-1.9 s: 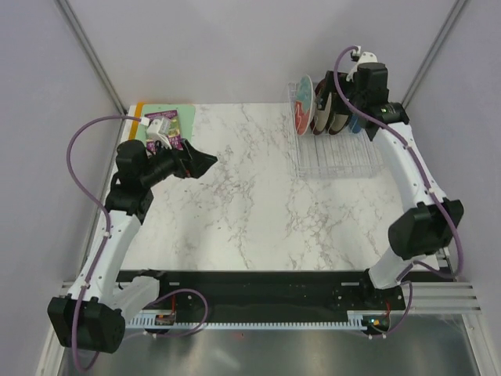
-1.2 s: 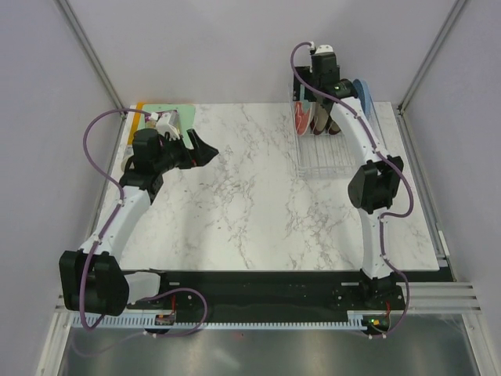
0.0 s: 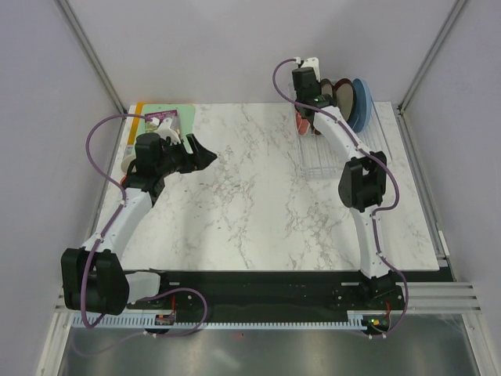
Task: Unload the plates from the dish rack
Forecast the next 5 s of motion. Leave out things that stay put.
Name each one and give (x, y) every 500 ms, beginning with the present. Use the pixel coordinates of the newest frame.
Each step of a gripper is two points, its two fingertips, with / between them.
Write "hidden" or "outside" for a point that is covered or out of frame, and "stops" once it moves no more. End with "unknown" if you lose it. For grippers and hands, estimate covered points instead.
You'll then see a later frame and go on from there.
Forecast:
red and teal floral plate: (305, 105) hidden hidden (260, 142) (255, 146) (248, 154) (242, 149) (236, 141) (232, 134) (228, 137) (227, 139)
robot's left gripper: (199, 158)/(215, 155) (200, 158)/(217, 156) (207, 150)/(223, 148) (219, 138)/(229, 135) (223, 147)/(232, 143) (230, 146)/(230, 146) (229, 145)/(229, 145) (215, 133)/(215, 133) (215, 129)/(215, 129) (206, 136)/(216, 127) (199, 142)/(214, 132)
robot's right gripper: (314, 99)/(315, 99) (313, 90)/(313, 90) (310, 84)/(310, 84) (278, 140)/(279, 140) (274, 130)/(274, 130) (269, 148)/(269, 148) (271, 134)/(287, 138) (297, 110)/(316, 113) (319, 112)/(340, 117) (332, 106)/(354, 110) (326, 93)/(349, 95)

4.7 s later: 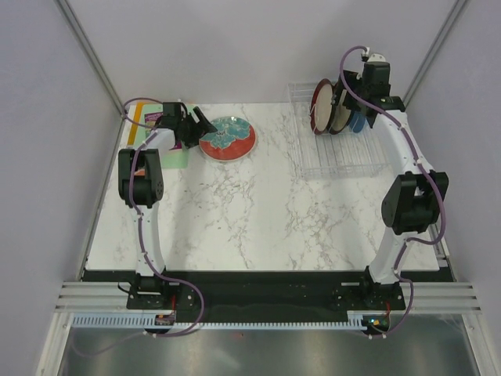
cream plate with maroon rim: (323, 107) (323, 107) (321, 107) hidden hidden hidden (287, 134) (276, 142) (269, 145) (267, 148) (232, 140)
robot's left gripper: (202, 141)/(216, 130) (198, 141)/(216, 132) (209, 134)/(230, 127) (215, 139)/(235, 134) (214, 141)/(237, 136) (221, 144)/(242, 139) (229, 148)/(247, 144) (238, 150)/(251, 145) (248, 145)/(249, 144) (248, 145)/(249, 144) (208, 140)/(209, 139)
robot's right gripper: (333, 98)/(356, 102) (319, 94)/(341, 94) (331, 104)/(339, 104) (324, 102)/(327, 102) (327, 98)/(331, 97) (342, 86)/(347, 86) (311, 121)/(316, 120) (295, 142)/(298, 142) (288, 144)/(290, 145) (283, 145)/(300, 148) (305, 127)/(328, 128)

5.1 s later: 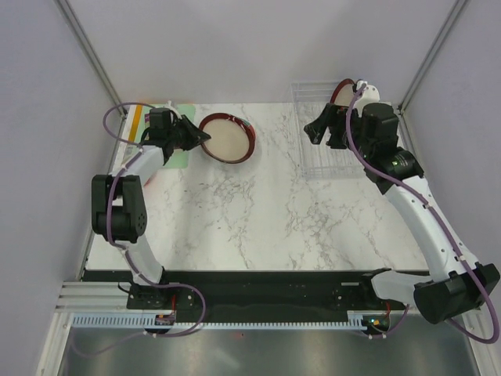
blue plate: (362, 107) (362, 107) (362, 107) (362, 107) hidden (362, 107) (362, 107) (362, 107) (363, 104) (369, 105) (380, 110)
robot's left gripper: (207, 138)/(209, 136) (207, 134)/(209, 132) (209, 134)/(211, 132) (205, 143)/(219, 131) (194, 144)/(213, 135) (196, 144)/(217, 137) (212, 144)/(235, 140) (216, 151)/(239, 148) (218, 159)/(241, 156) (222, 161)/(244, 158) (222, 162)/(244, 159)
robot's right gripper: (306, 127)/(329, 129) (311, 130)/(334, 132) (312, 130)/(334, 132) (312, 130)/(335, 132) (327, 115)/(353, 117) (339, 103)/(365, 105) (344, 105)/(361, 105) (345, 106)/(360, 107) (352, 102)/(353, 102) (350, 102)/(353, 102) (364, 99)/(367, 99)

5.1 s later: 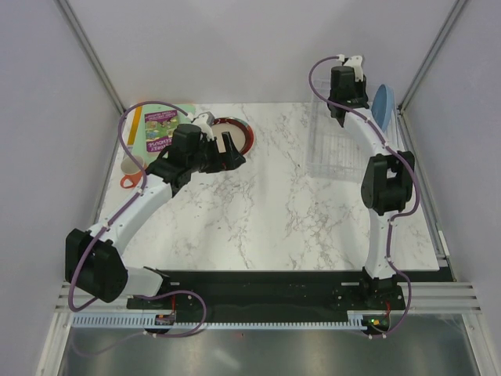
cream plate with maroon rim: hidden hidden (312, 113) (290, 137) (283, 144) (276, 147) (241, 145) (221, 136) (221, 130) (222, 133) (224, 136)
robot's left gripper: (222, 162)/(244, 159) (222, 162)/(245, 159) (237, 148)/(256, 147) (249, 146)/(264, 144) (261, 144)/(261, 144) (258, 146)/(258, 146) (214, 150)/(215, 149) (201, 135)/(202, 135) (205, 133)/(205, 133) (204, 135)/(207, 132) (203, 145)/(210, 139)
robot's right gripper: (365, 98)/(368, 97) (373, 85)/(377, 85) (330, 117)/(334, 117) (310, 136)/(313, 137) (304, 144)/(307, 145) (297, 147)/(308, 151) (304, 135)/(320, 136) (308, 139)/(325, 140) (308, 140)/(325, 141) (313, 141)/(332, 142) (317, 139)/(336, 141)

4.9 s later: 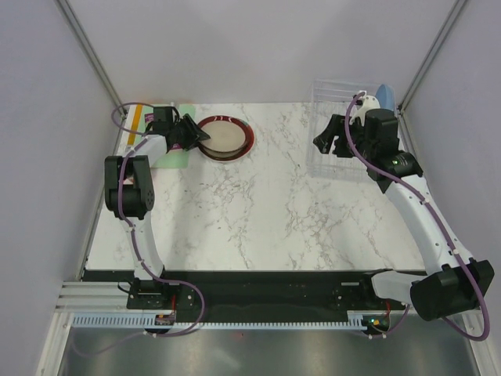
blue plate: (382, 111) hidden hidden (382, 111) (382, 111) (382, 111) (382, 111) (372, 102) (371, 100) (373, 100) (377, 91)
clear wire dish rack: (352, 131) (352, 131) (352, 131) (352, 131) (352, 131) (352, 131) (352, 131) (340, 131) stops
robot's left gripper: (203, 143)/(210, 137) (203, 147)/(211, 141) (196, 154)/(209, 148) (198, 149)/(212, 144) (209, 154)/(224, 150) (211, 155)/(226, 151) (214, 160)/(229, 155) (215, 161)/(229, 157) stops
robot's right gripper: (315, 140)/(334, 141) (332, 124)/(357, 125) (355, 117)/(382, 121) (375, 102)/(400, 107) (381, 102)/(403, 104) (391, 106)/(398, 106) (397, 107)/(397, 107) (377, 95)/(377, 95) (382, 98)/(382, 98) (382, 97)/(382, 97) (388, 92)/(388, 92)

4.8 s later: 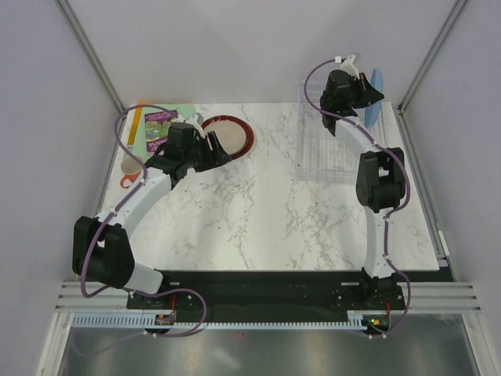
blue plate: (374, 99) (380, 81) (322, 115) (285, 140) (276, 148) (273, 151) (259, 133) (241, 124) (225, 125) (223, 130) (224, 132)
robot's left gripper: (216, 162)/(230, 158) (215, 162)/(232, 157) (229, 152)/(244, 148) (241, 149)/(252, 144) (244, 150)/(255, 146) (252, 150)/(252, 150) (241, 136)/(242, 136) (209, 128)/(209, 128) (207, 130)/(207, 130) (202, 135)/(205, 133) (198, 140)/(212, 131)
robot's right gripper: (384, 94)/(384, 94) (390, 83)/(390, 83) (346, 112)/(346, 112) (317, 136)/(317, 136) (308, 143)/(308, 143) (301, 148)/(303, 148) (296, 147)/(320, 146) (303, 157)/(329, 154) (302, 163)/(327, 161) (301, 166)/(326, 163) (301, 168)/(326, 166)

